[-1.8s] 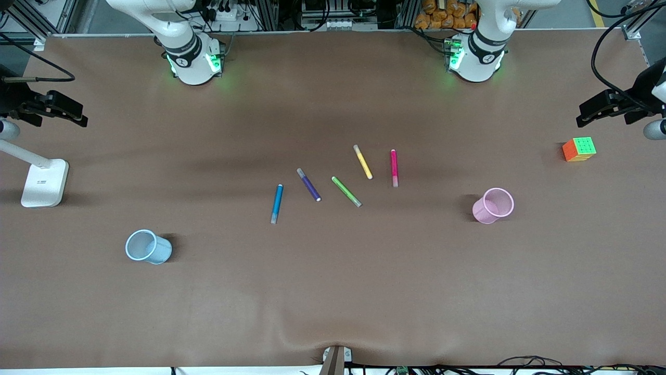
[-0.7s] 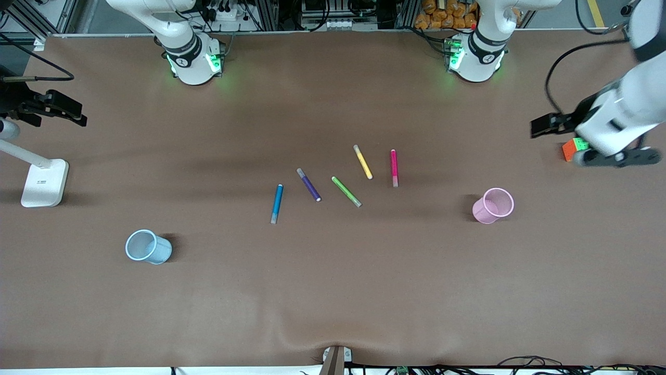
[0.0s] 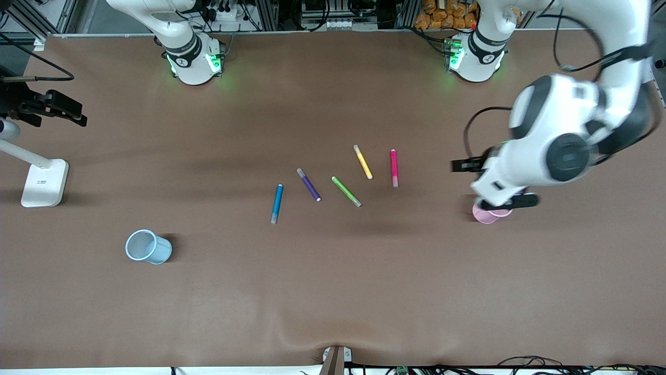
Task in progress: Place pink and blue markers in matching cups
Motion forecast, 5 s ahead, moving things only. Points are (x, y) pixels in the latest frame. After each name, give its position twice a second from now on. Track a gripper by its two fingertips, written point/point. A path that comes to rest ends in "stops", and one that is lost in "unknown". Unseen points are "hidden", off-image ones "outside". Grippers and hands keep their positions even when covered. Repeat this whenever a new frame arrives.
pink marker: (394, 168) (394, 168) (394, 168) (394, 168) (394, 168) (394, 168) (393, 169) (394, 169) (417, 173) (439, 178) (470, 182)
robot's left gripper: (458, 167)/(493, 164) (412, 174)/(441, 169) (387, 175)/(414, 170) (388, 176)/(410, 172) (390, 177)/(407, 174) (391, 177)/(403, 175) (390, 177)/(398, 177) (392, 177)/(396, 177) (398, 183)/(403, 182) (430, 185)/(435, 183) (482, 194)/(488, 192)
robot's right gripper: (41, 122)/(84, 122) (41, 122)/(84, 122) (41, 122)/(84, 122) (42, 123)/(85, 122) (63, 133)/(105, 130) (114, 167)/(153, 162) (190, 194)/(224, 195) (240, 206)/(270, 208) (254, 210)/(281, 212) (262, 208)/(289, 209) (260, 209)/(287, 210)

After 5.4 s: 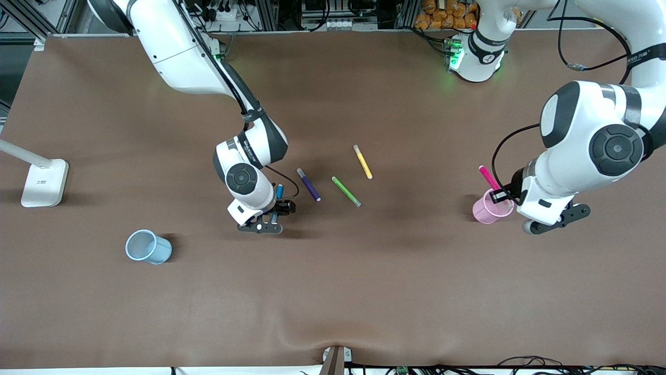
pink marker: (495, 185) (504, 191) (510, 196) (509, 200) (510, 202) (515, 203) (513, 204) (509, 206) (505, 207) stops
blue marker: (277, 204) (277, 204) (277, 204) (276, 204) (264, 206) (231, 214) (190, 223) (154, 235) (129, 243) stops
robot's left gripper: (500, 197)/(506, 195) (517, 202)/(522, 198) (522, 206)/(526, 201) (518, 208)/(521, 203) (524, 210)/(527, 204) (527, 211)/(530, 206) (525, 211)/(527, 206) (516, 212)/(519, 206) (510, 226)/(525, 201) (509, 226)/(531, 201) (516, 217)/(544, 195)
robot's right gripper: (260, 208)/(287, 210) (260, 209)/(287, 210) (260, 212)/(286, 213) (267, 214)/(278, 214) (268, 217)/(273, 217) (225, 230)/(230, 229) (189, 239)/(195, 237) (148, 248)/(153, 245) (131, 251)/(136, 247) (137, 251)/(141, 246) (136, 247)/(140, 242)

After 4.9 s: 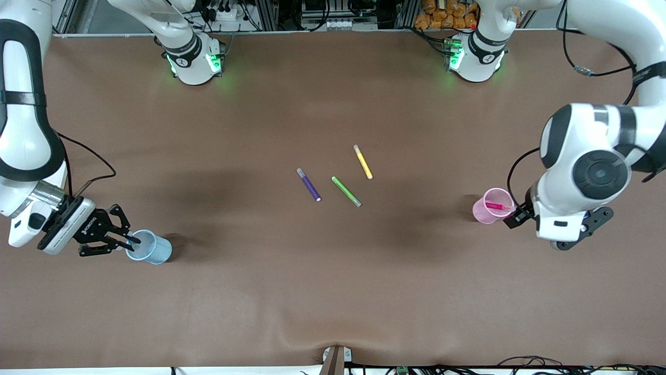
blue marker: (132, 244) (135, 243) (138, 242) (143, 242) (146, 243) stops
robot's left gripper: (515, 219)/(543, 196) (527, 205)/(559, 187) (546, 183)/(583, 168) (564, 155)/(605, 146) (572, 136)/(614, 129) stops
robot's right gripper: (136, 248)/(140, 242) (142, 246)/(145, 240) (142, 244)/(145, 238) (150, 243)/(152, 237) (151, 245)/(154, 240) (144, 251)/(151, 235) (124, 263)/(140, 231) (108, 259)/(128, 226) (96, 251)/(119, 219) (75, 233)/(105, 204) (47, 211)/(84, 188)

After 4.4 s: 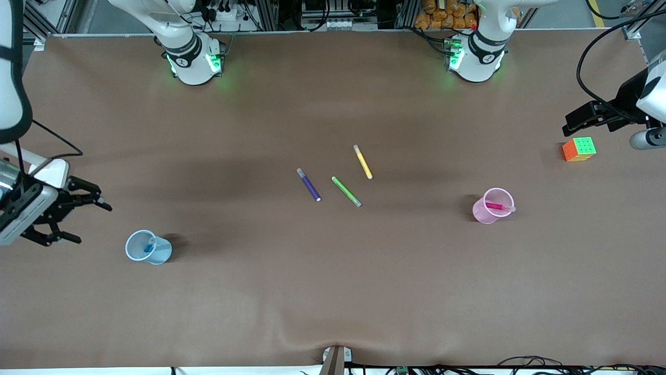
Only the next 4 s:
robot's right gripper: (83, 240)/(110, 210) (53, 219)/(89, 195) (31, 177)/(71, 162) (35, 142)/(75, 137) (42, 125)/(80, 128) (33, 124)/(74, 129) (30, 126)/(72, 129) stops

